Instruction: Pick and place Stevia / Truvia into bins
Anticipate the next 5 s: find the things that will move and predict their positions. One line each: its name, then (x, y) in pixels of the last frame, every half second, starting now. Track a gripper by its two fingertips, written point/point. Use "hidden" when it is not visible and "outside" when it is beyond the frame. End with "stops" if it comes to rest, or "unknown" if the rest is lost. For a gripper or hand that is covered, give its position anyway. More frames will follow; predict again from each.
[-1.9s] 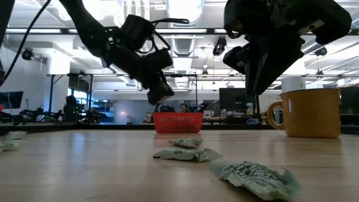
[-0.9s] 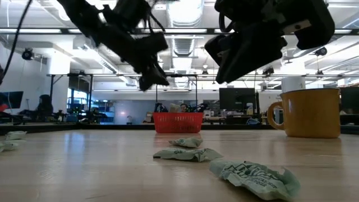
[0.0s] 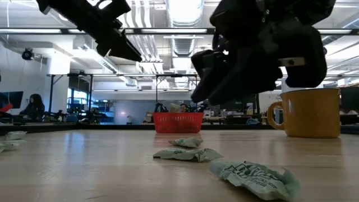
green sweetener packet: (186, 143) (186, 143) (185, 143) (197, 138) (202, 121) (198, 109) (192, 106) (189, 104) hidden hidden hidden
robot's left gripper: (140, 55)/(141, 59) (139, 56)/(140, 60) (139, 57)/(140, 61) (139, 57)/(140, 61) (139, 57)/(140, 61) (139, 57)/(140, 61) (139, 57)/(140, 61) (139, 57)/(140, 61) (125, 77)/(124, 79) (68, 105)/(65, 104) (32, 114)/(24, 115)
robot's right gripper: (208, 103)/(194, 101) (194, 148)/(182, 143) (195, 150)/(188, 148) (193, 149)/(193, 149) (198, 117)/(198, 117) (179, 97)/(179, 97) (176, 98)/(176, 98) (181, 102)/(181, 101) (195, 93)/(194, 91) (237, 51)/(231, 53) (277, 56)/(268, 58)

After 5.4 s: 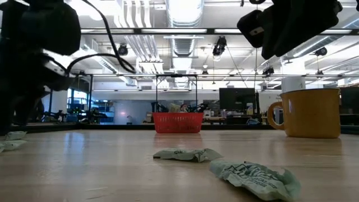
red plastic basket: (178, 122) (178, 122) (178, 122) (178, 122) (178, 122) (178, 122) (178, 122) (178, 122) (178, 122) (178, 122) (159, 122)
green sweetener packet: (175, 109) (175, 109) (175, 109) (175, 109) (175, 109) (175, 109) (175, 109) (176, 109) (176, 109) (176, 109) (164, 108)
green sweetener packet: (16, 135) (17, 135) (20, 135) (43, 127) (101, 103) (158, 79) (164, 88) (167, 100) (169, 107) hidden hidden
robot's left gripper: (19, 124)/(4, 128) (15, 133)/outside (18, 136)/(7, 140) (40, 135)/(39, 135) (140, 90)/(140, 90) (170, 68)/(170, 68) (166, 79)/(166, 79) (167, 95)/(167, 95) (168, 102)/(168, 102) (159, 105)/(161, 110) (146, 97)/(145, 100)
robot's right gripper: (274, 56)/(266, 58) (274, 56)/(266, 58) (273, 54)/(264, 57) (272, 55)/(265, 57) (272, 55)/(265, 57) (273, 58)/(266, 60) (270, 61)/(263, 62) (268, 62)/(262, 63) (268, 63)/(262, 64) (259, 59)/(253, 61) (249, 92)/(242, 92)

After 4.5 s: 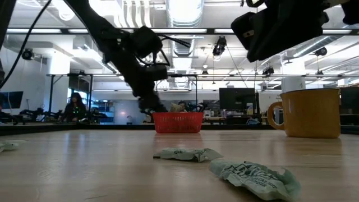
red plastic basket: (178, 122) (157, 122) (153, 122) stops
green sweetener packet: (176, 109) (163, 108) stops
green sweetener packet: (188, 155) (188, 155) (188, 155) (188, 155) (185, 155) (185, 134) (187, 99) (180, 96) (169, 101) (159, 106) (156, 109)
robot's left gripper: (157, 106)/(159, 111) (146, 94)/(145, 97) (145, 85)/(144, 89) (144, 87)/(143, 90) (144, 87)/(142, 91) (143, 88)/(142, 91) (142, 88)/(141, 91) (123, 86)/(123, 88) (114, 87)/(114, 88) (112, 85)/(112, 85) (106, 93)/(105, 94)
robot's right gripper: (257, 60)/(251, 61) (250, 92)/(242, 92) (239, 104)/(231, 104) (242, 120)/(221, 120) (215, 153)/(193, 145) (207, 160)/(196, 155) (194, 115)/(194, 115) (167, 77)/(167, 77) (169, 83)/(169, 83) (162, 91)/(163, 91) (163, 95)/(164, 97)

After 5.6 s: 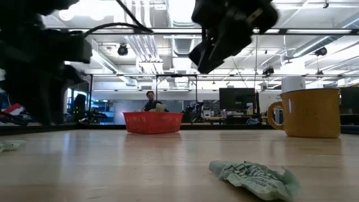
green sweetener packet: (9, 145) (8, 145) (8, 133) (20, 125) (39, 125) (68, 119) (126, 97) (140, 103) hidden hidden hidden
robot's left gripper: (61, 121)/(51, 122) (32, 137)/(12, 140) (36, 128)/(17, 130) outside outside (92, 108)/(91, 108) (146, 97)/(146, 98) (147, 102)/(147, 102) (148, 99)/(149, 104) (151, 90)/(153, 96) (141, 52)/(142, 55)
robot's right gripper: (210, 63)/(200, 71) (261, 57)/(244, 69) (278, 71)/(260, 81) (277, 73)/(259, 82) (275, 72)/(257, 81) (274, 71)/(256, 81) (272, 70)/(254, 79) (276, 69)/(256, 79) (328, 25)/(279, 38) (276, 149)/(234, 148) (231, 162)/(202, 161)

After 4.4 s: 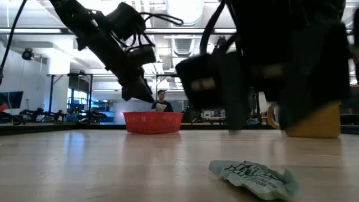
green sweetener packet: (255, 179) (255, 179) (234, 168) (203, 124) (165, 62) (164, 72) (162, 100) hidden hidden hidden hidden
robot's left gripper: (150, 94)/(152, 100) (143, 61)/(144, 65) (136, 34)/(136, 34) (136, 36)/(137, 37) (137, 37)/(137, 38) (137, 40)/(138, 42) (136, 42)/(137, 42) (135, 43)/(135, 43) (120, 68)/(116, 67) (107, 98)/(99, 96) (48, 141)/(25, 135)
robot's right gripper: (276, 122)/(235, 124) (240, 156)/(207, 155) (226, 173)/(208, 172) (200, 146)/(200, 146) (165, 59)/(165, 59) (168, 75)/(168, 75) (162, 103)/(162, 103) (161, 98)/(164, 98) (176, 57)/(176, 60) outside outside

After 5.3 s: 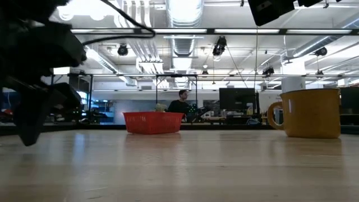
green sweetener packet: hidden hidden hidden hidden hidden hidden hidden (45, 135) (136, 104) (145, 105) (155, 105)
robot's left gripper: (31, 140)/outside (9, 145)/outside (9, 158)/outside outside outside outside outside (59, 125)/(59, 125) (143, 98)/(143, 98) (158, 87)/(158, 87) (160, 97)/(160, 97)
robot's right gripper: outside outside outside/(273, 0) outside/(274, 4) (287, 1)/(277, 6) (290, 11)/(280, 16) (290, 11)/(279, 16) (289, 11)/(280, 16) (289, 12)/(280, 17) (288, 12)/(280, 16) (282, 13)/(275, 17)

